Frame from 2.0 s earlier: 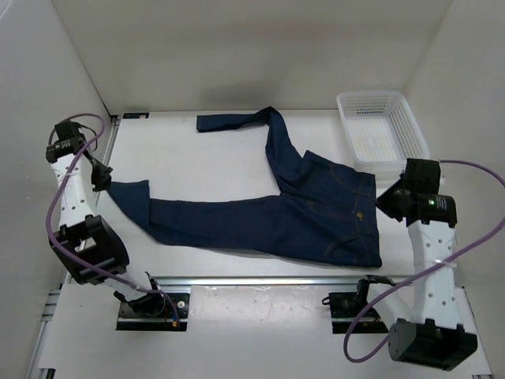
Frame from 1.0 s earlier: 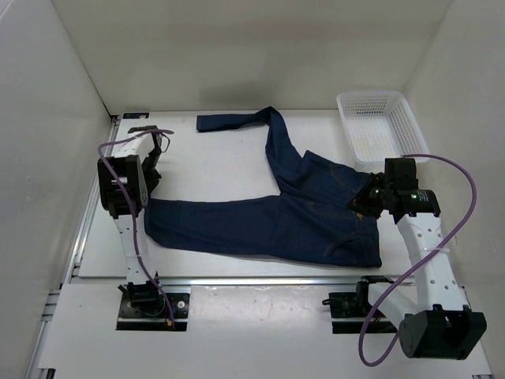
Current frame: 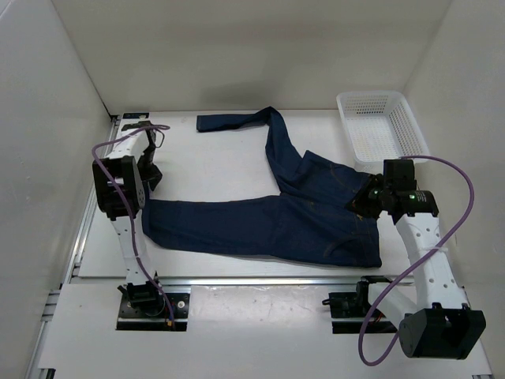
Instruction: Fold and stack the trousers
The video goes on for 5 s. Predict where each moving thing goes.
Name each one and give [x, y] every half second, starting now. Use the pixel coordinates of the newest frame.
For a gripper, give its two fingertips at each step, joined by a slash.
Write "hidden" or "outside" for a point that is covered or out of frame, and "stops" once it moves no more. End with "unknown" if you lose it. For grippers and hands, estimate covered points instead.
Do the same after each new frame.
dark blue denim trousers: [273, 206] [271, 207] [265, 208] [265, 208] [265, 208] [265, 210] [264, 211] [264, 212] [257, 228] stops
robot's left gripper: [136, 196]/[151, 190] [138, 195]/[138, 195] [84, 212]/[101, 192] [148, 203]/[150, 201] [173, 225]/[176, 224] [177, 219]/[180, 218] [186, 188]/[190, 187] [187, 195]/[198, 192] [191, 175]/[202, 171] [213, 160]/[230, 154] [220, 152]/[234, 144]
robot's right gripper: [347, 205]/[348, 207] [347, 205]/[349, 207] [346, 207]/[348, 209] [337, 214]/[340, 217] [309, 232]/[314, 234] [303, 261]/[307, 261] [304, 181]/[313, 184] [289, 173]/[302, 176] [287, 217]/[298, 217] [297, 210]/[315, 209] [303, 209]/[322, 208]

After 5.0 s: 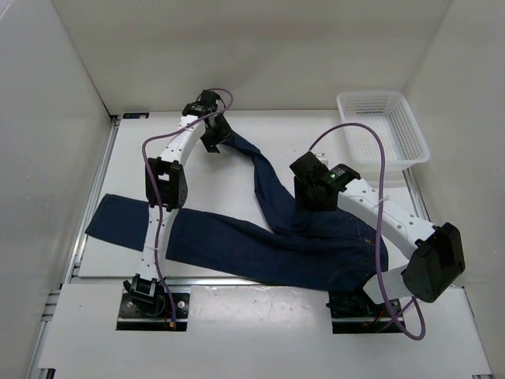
dark blue denim trousers: [257, 232] [257, 232] [257, 232] [257, 232] [254, 224] stops
robot's left gripper: [220, 152]/[234, 143] [225, 148]/[235, 140] [209, 151]/[209, 151] [179, 154]/[179, 154] [153, 160]/[155, 159] [150, 154]/[156, 152] [149, 171]/[160, 167] [168, 182]/[187, 178] [174, 185]/[174, 185] [110, 128]/[132, 115] [159, 159]/[159, 159]
robot's right gripper: [303, 209]/[322, 208] [303, 211]/[322, 210] [308, 213]/[327, 213] [336, 202]/[351, 208] [356, 207]/[369, 221] [355, 215]/[365, 227] [351, 204]/[363, 214] [337, 204]/[351, 213] [337, 204]/[351, 213] [338, 205]/[351, 213] [337, 208]/[351, 217]

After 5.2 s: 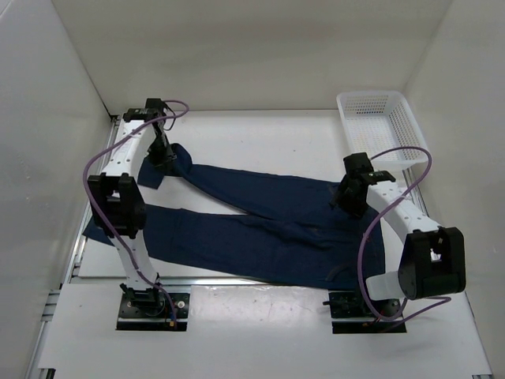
robot's left gripper: [165, 174]/[168, 172] [190, 186]/[193, 186] [193, 191]/[193, 191] [189, 161]/[205, 158] [178, 194]/[199, 188] [188, 194]/[206, 187] [192, 187]/[192, 187] [187, 159]/[201, 154] [155, 180]/[157, 179] [151, 191]/[163, 183] [156, 188]/[158, 187]
robot's right gripper: [335, 208]/[349, 216] [330, 214]/[345, 221] [329, 216]/[344, 223] [329, 216]/[345, 223] [329, 215]/[345, 223] [329, 215]/[345, 222] [330, 216]/[346, 223] [330, 216]/[346, 223] [331, 218]/[347, 226] stops

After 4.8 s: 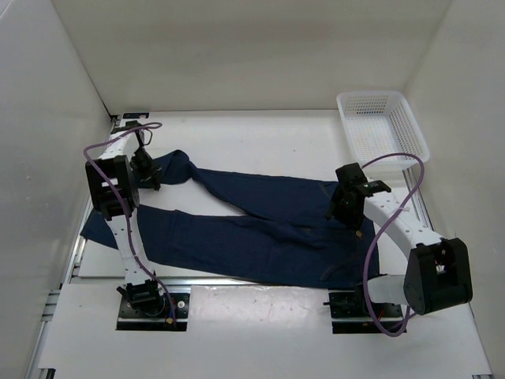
robot's left gripper: [157, 188]/[159, 187] [150, 184]/[151, 182] [132, 130]/[137, 127] [142, 150]/[142, 150] [145, 183]/[156, 175] [150, 177]/[150, 177] [139, 179]/[139, 179] [136, 180]/[136, 180] [136, 176]/[136, 176] [140, 175]/[141, 174] [142, 161]/[147, 159]
robot's right gripper: [330, 219]/[346, 226] [329, 220]/[345, 227] [328, 217]/[344, 225] [328, 218]/[344, 225] [328, 217]/[344, 225] [329, 217]/[345, 225] [339, 223]/[354, 233] [364, 220]/[376, 232] [364, 213]/[365, 214] [377, 211]/[377, 211] [381, 198]/[390, 209]

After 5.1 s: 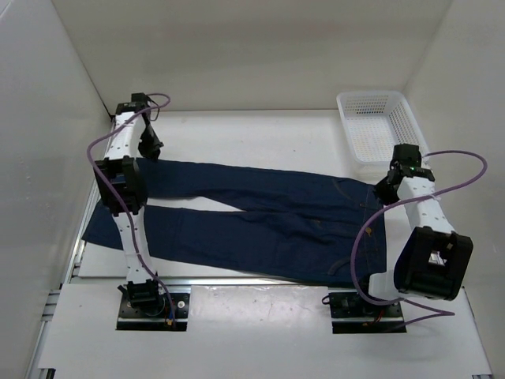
dark blue denim trousers: [249, 222] [249, 221] [249, 220] [249, 220] [249, 217] [249, 211] [248, 206] [247, 204] [248, 200] stops
robot's left gripper: [155, 162]/[155, 162] [162, 174]/[163, 174] [158, 166]/[166, 162] [153, 210]/[154, 209] [156, 207]/[156, 206] [157, 191]/[158, 191] [158, 166]/[161, 165] [157, 198]/[158, 198] [179, 195]/[179, 195] [142, 187]/[152, 180] [119, 215]/[133, 201]
robot's right gripper: [379, 198]/[381, 200] [370, 205]/[372, 206] [360, 199]/[370, 206] [327, 216]/[334, 219] [319, 220]/[330, 226] [327, 231]/[334, 235] [327, 215]/[331, 218] [337, 211]/[344, 215] [340, 213]/[347, 217] [345, 212]/[352, 217] [344, 209]/[352, 214]

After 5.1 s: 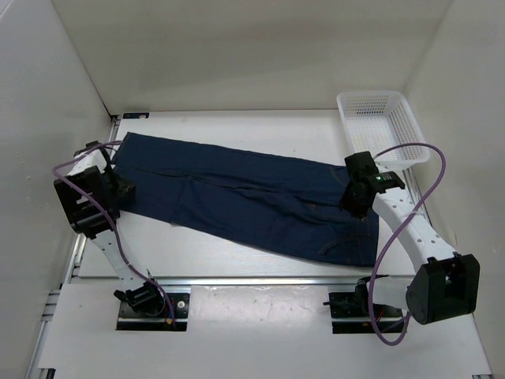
dark blue denim trousers: [249, 197] [249, 198] [249, 198] [249, 199] [249, 199] [252, 199] [256, 199] [260, 200] [267, 196] [268, 193] [266, 192]
robot's left gripper: [119, 215]/[133, 202] [128, 206]/[128, 206] [123, 198]/[123, 198] [125, 197]/[125, 197] [128, 196]/[128, 196] [128, 196]/[128, 196] [117, 183]/[117, 183] [107, 203]/[107, 203] [117, 162]/[117, 162] [131, 153]/[131, 153] [141, 145]/[142, 144]
robot's right gripper: [343, 209]/[352, 213] [342, 210]/[351, 214] [336, 252]/[347, 260] [330, 266]/[341, 277] [332, 258]/[341, 270] [343, 251]/[343, 251] [366, 234]/[366, 234] [376, 229]/[376, 229] [375, 217]/[375, 217] [367, 201]/[367, 201] [364, 192]/[366, 193]

